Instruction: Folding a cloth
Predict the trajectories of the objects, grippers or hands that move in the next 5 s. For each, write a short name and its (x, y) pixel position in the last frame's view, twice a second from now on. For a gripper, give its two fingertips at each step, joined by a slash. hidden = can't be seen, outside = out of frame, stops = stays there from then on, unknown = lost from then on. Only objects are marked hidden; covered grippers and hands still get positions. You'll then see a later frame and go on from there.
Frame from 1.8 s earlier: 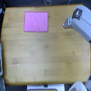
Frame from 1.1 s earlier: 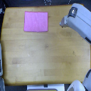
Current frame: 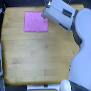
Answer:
pink cloth: (36, 22) (36, 22) (36, 22) (36, 22) (36, 22) (37, 22) (37, 22) (37, 22) (36, 21) (34, 21) (33, 21)
robot gripper: (45, 19)/(52, 19) (43, 21)/(50, 21) (42, 21)/(50, 22) (43, 21)/(50, 21) (44, 21)/(50, 21) (45, 22)/(49, 21) (46, 21)/(47, 21) (46, 20)/(47, 20) (45, 18)/(46, 18) (39, 19)/(40, 19) (34, 18)/(35, 18)

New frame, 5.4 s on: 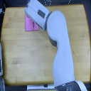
pink cloth: (32, 21) (30, 20) (28, 20) (27, 20) (26, 20) stops
robot gripper: (30, 18)/(31, 17) (27, 16)/(28, 16) (25, 17)/(26, 17) (24, 18)/(24, 18) (23, 15)/(24, 15) (24, 14)/(24, 14) (24, 15)/(25, 15) (24, 17)/(25, 17) (23, 17)/(24, 17) (21, 17)/(23, 17) (19, 17)/(24, 17)

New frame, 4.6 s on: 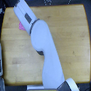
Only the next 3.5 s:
robot gripper: (21, 17)/(23, 17) (19, 17)/(24, 17) (15, 11)/(23, 12) outside outside outside outside (49, 9)/(58, 10)

